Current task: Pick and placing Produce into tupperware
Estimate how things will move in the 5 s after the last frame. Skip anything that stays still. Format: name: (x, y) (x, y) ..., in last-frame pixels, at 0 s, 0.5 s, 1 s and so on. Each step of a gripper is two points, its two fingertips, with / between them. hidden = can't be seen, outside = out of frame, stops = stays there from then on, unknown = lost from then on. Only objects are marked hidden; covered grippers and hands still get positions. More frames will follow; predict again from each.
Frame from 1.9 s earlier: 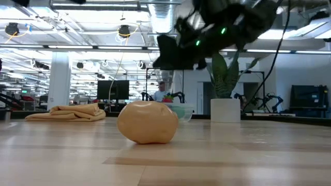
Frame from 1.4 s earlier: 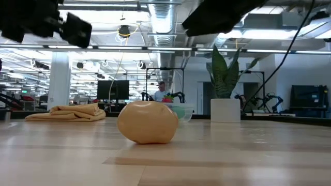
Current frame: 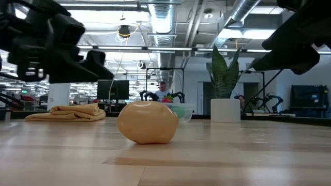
robot's left gripper: (113, 77)/(99, 80) (145, 98)/(134, 107) (157, 95)/(146, 106) (160, 93)/(146, 105) (160, 91)/(140, 106) (163, 101)/(143, 119) (171, 93)/(148, 108) (173, 97)/(152, 109) (178, 117)/(157, 128) (170, 119)/(154, 127) (170, 119)/(154, 127)
robot's right gripper: (263, 50)/(255, 68) (262, 52)/(254, 70) (263, 53)/(254, 71) (263, 54)/(254, 71) (263, 54)/(254, 71) (262, 54)/(253, 71) (262, 56)/(254, 72) (262, 56)/(254, 72) (263, 57)/(254, 73) stops

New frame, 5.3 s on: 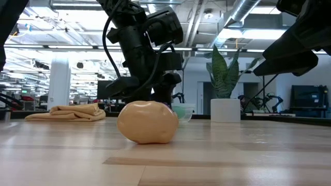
purple grape bunch: (159, 116) (164, 115) (165, 100) (168, 57) (166, 47) (163, 61) (167, 74) (170, 82) (173, 87) (175, 91) (175, 96)
robot's left gripper: (169, 120)/(155, 126) (168, 120)/(156, 126) (172, 111)/(158, 114) (174, 65)/(158, 62) (170, 56)/(160, 55) (163, 68)/(158, 67) (164, 74)/(163, 76) (173, 84)/(172, 88) (175, 94)/(173, 99) stops
robot's right gripper: (264, 59)/(255, 74) (264, 59)/(255, 74) (264, 59)/(255, 74) (264, 59)/(255, 74) (265, 59)/(256, 74) (272, 58)/(260, 73) (272, 60)/(260, 75) (272, 62)/(260, 75) (268, 64)/(258, 76) stops

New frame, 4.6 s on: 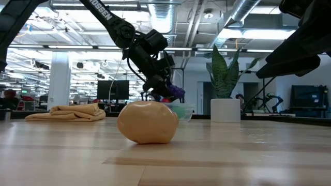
purple grape bunch: (175, 92) (175, 97) (173, 100) stops
robot's left gripper: (176, 95)/(174, 100) (175, 95)/(172, 101) (178, 90)/(176, 94) (173, 87)/(169, 88) (152, 84)/(145, 77) (145, 79)/(135, 66) (109, 76)/(93, 58) (91, 70)/(77, 59) (95, 53)/(86, 41) (94, 58)/(83, 47) (93, 64)/(82, 53)
robot's right gripper: (267, 64)/(258, 76) (267, 64)/(258, 76) (267, 64)/(258, 76) (267, 64)/(258, 76) (267, 64)/(258, 76) (267, 63)/(258, 76) (278, 60)/(265, 75) (250, 64)/(247, 75) (205, 76)/(214, 83) (169, 115)/(181, 115) (157, 112)/(170, 113)

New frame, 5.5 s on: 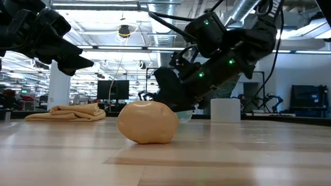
robot's left gripper: (93, 64)/(82, 53) (93, 65)/(83, 55) (93, 66)/(83, 55) (93, 66)/(83, 55) (93, 65)/(83, 55) (92, 69)/(82, 59) stops
robot's right gripper: (150, 109)/(162, 111) (152, 113)/(164, 114) (154, 115)/(167, 115) (153, 114)/(166, 115) (151, 123)/(164, 122) (144, 128)/(158, 126) (149, 132)/(158, 129) (151, 134)/(160, 131) (161, 129)/(167, 126) (162, 129)/(168, 126) (163, 108)/(168, 106)

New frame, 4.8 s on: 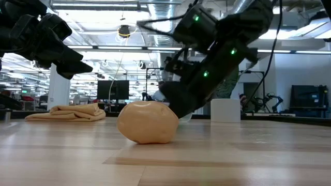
small red fruit: hidden (175, 82) (188, 69) (184, 93) (183, 103) (184, 116) stops
robot's left gripper: (92, 69)/(83, 59) (92, 69)/(83, 59) (92, 69)/(83, 58) (92, 69)/(83, 58) (92, 69)/(83, 59) (92, 69)/(83, 59) (92, 69)/(83, 60) (92, 69)/(82, 59) (92, 72)/(84, 60) (97, 75)/(89, 64) (102, 81)/(95, 71)
robot's right gripper: (164, 123)/(170, 120) (172, 87)/(176, 85) (184, 72)/(188, 70) (180, 98)/(184, 95) (178, 103)/(182, 100) (175, 100)/(182, 96) (180, 70)/(186, 70) (196, 60)/(196, 66) (180, 44)/(177, 60) (162, 90)/(164, 97) (151, 92)/(157, 99)

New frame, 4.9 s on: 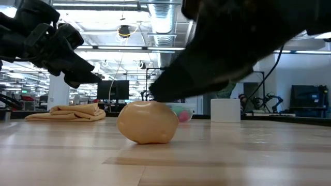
tan potato: (148, 122) (148, 122) (148, 122) (141, 123) (143, 122) (143, 122) (143, 119) (145, 106) (162, 77) (187, 43) (187, 49)
robot's right gripper: (152, 90)/(157, 98) (150, 90)/(156, 98) (145, 95)/(151, 102) (136, 115)/(144, 116) (138, 119)/(146, 120) (141, 125)/(149, 125) (142, 125)/(149, 125) (142, 120)/(148, 120) (159, 84)/(162, 87) (188, 41)/(190, 43) (185, 52)/(188, 50)

